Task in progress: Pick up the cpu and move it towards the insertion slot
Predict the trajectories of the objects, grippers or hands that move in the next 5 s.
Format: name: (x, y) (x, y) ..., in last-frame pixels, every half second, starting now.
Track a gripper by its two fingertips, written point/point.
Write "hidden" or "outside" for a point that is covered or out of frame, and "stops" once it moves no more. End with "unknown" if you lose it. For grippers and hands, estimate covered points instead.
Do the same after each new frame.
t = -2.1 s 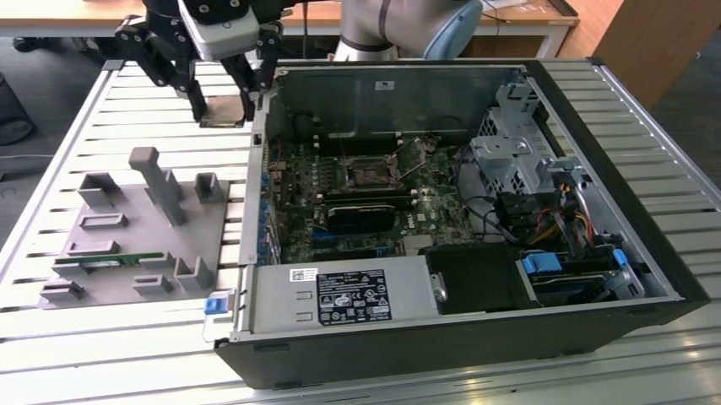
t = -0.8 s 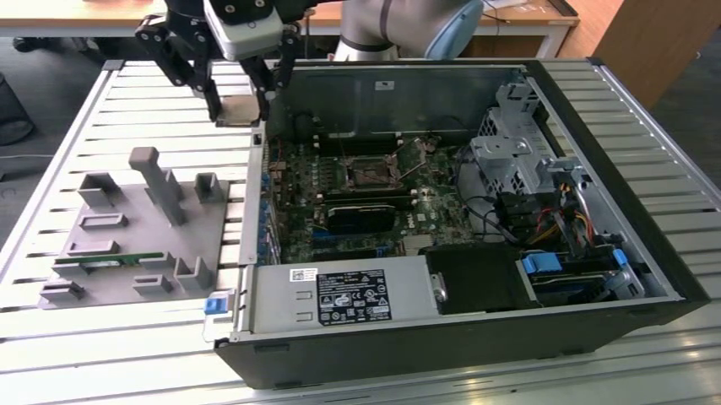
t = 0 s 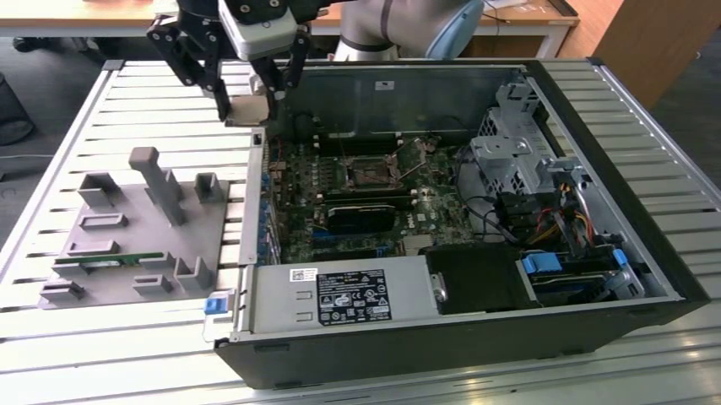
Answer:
square silver CPU: (247, 110) (251, 110) (256, 110) (261, 110) (265, 110) (269, 110) (274, 109) (279, 109) (285, 109) (291, 109) (298, 109)
black robot gripper: (224, 117)/(273, 116) (229, 116)/(277, 115) (234, 116)/(282, 115) (238, 116)/(286, 115) (242, 116)/(290, 115) (247, 116)/(294, 115) (252, 115)/(300, 115) (257, 115)/(305, 115) (263, 115)/(310, 115) (268, 115)/(316, 115) (274, 115)/(322, 115)

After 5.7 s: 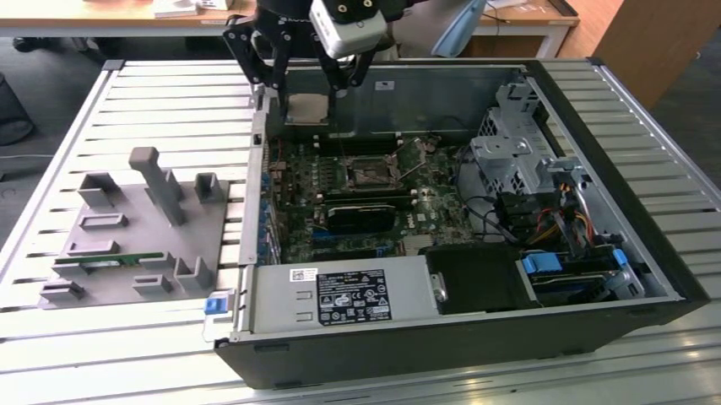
square silver CPU: (306, 109) (314, 109) (321, 109) (329, 109) (336, 108) (343, 106) (349, 104) (353, 101) (358, 99) (363, 97) (368, 95)
black robot gripper: (283, 115)/(331, 115) (290, 115)/(338, 115) (298, 115)/(345, 115) (305, 114)/(352, 114) (312, 113)/(360, 113) (321, 112)/(367, 112) (326, 109)/(372, 109) (331, 106)/(377, 106) (335, 104)/(381, 104) (340, 101)/(385, 102) (346, 98)/(391, 100)

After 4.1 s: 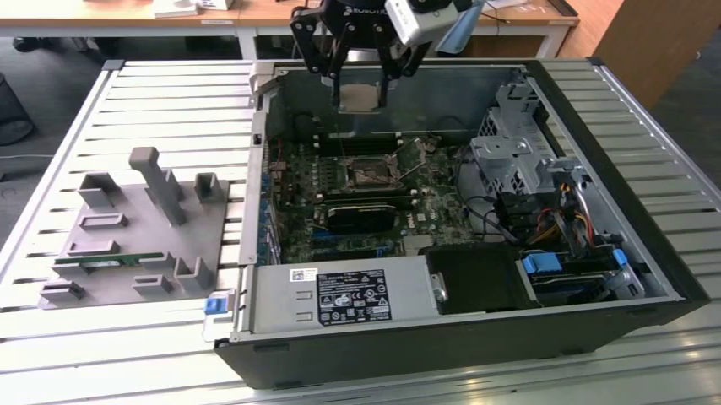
square silver CPU: (359, 99) (364, 96) (369, 94) (372, 91) (373, 86) (373, 81) (374, 77) (372, 72) (372, 69) (372, 66) (375, 64)
black robot gripper: (336, 104)/(382, 104) (341, 101)/(386, 102) (347, 98)/(392, 99) (350, 94)/(394, 95) (350, 89)/(394, 90) (351, 85)/(394, 86) (351, 80)/(394, 81) (351, 76)/(393, 77) (350, 73)/(392, 74) (350, 71)/(392, 72) (355, 69)/(396, 70)

